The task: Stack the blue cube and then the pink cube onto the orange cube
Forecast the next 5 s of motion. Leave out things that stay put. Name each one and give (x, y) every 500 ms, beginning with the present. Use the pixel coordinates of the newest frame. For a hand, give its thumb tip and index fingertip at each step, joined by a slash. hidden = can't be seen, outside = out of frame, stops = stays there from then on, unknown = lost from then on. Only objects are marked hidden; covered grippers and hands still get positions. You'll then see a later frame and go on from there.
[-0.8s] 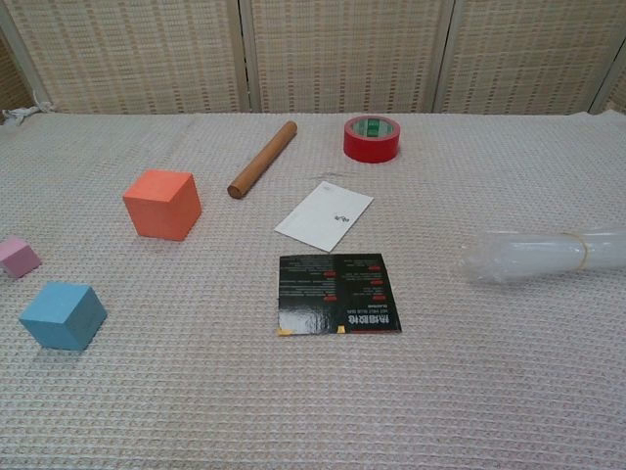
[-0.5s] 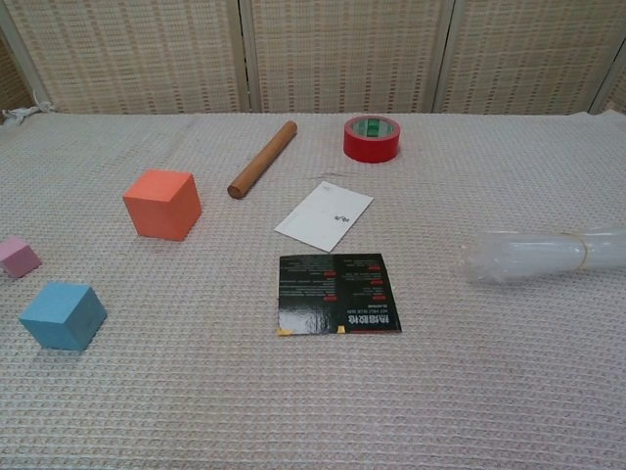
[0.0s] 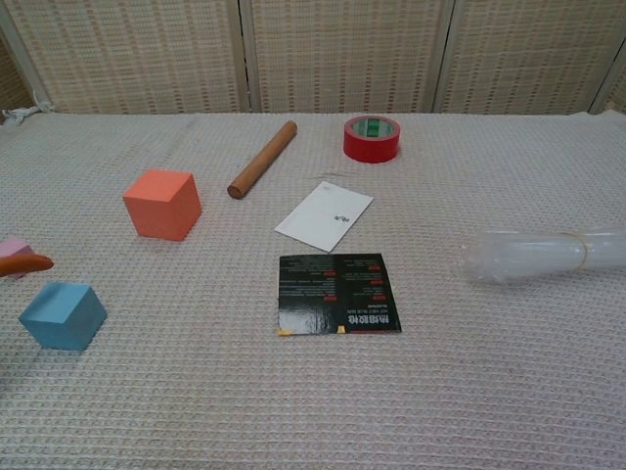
blue cube: (64, 315) (68, 304) (76, 273) (108, 174) (153, 160) (160, 165) stops
robot hand with orange fingertips: (0, 331)/(52, 263) (24, 320)/(68, 263) (49, 287)/(85, 241) (82, 182)/(116, 142) (132, 164)/(163, 132) (140, 169)/(170, 139) (138, 171)/(170, 141) (136, 171)/(172, 138) (68, 212)/(114, 164) (15, 257)/(65, 206) (6, 275)/(48, 237)

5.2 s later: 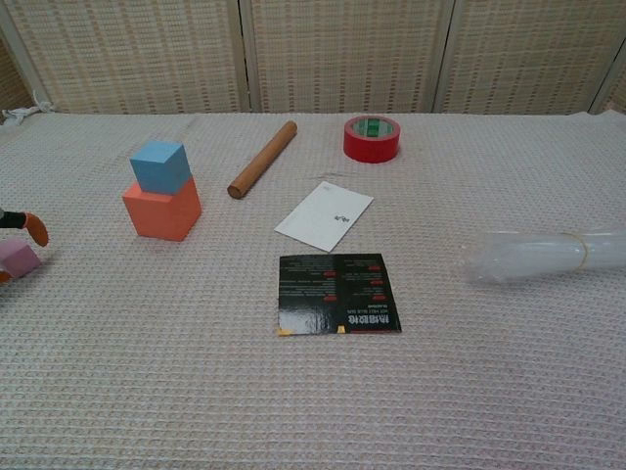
pink cube: (17, 258) (16, 254) (24, 244) (27, 195) (50, 144) (135, 136) (154, 130) (156, 133) (156, 133) (158, 134) (161, 137)
robot hand with orange fingertips: (9, 276)/(44, 245) (9, 266)/(30, 244) (18, 258)/(41, 235) (18, 210)/(45, 184) (43, 158)/(70, 135) (132, 149)/(152, 127) (152, 141)/(168, 120) (155, 144)/(170, 123) (155, 144)/(170, 123) (158, 145)/(173, 124) (154, 148)/(184, 116)

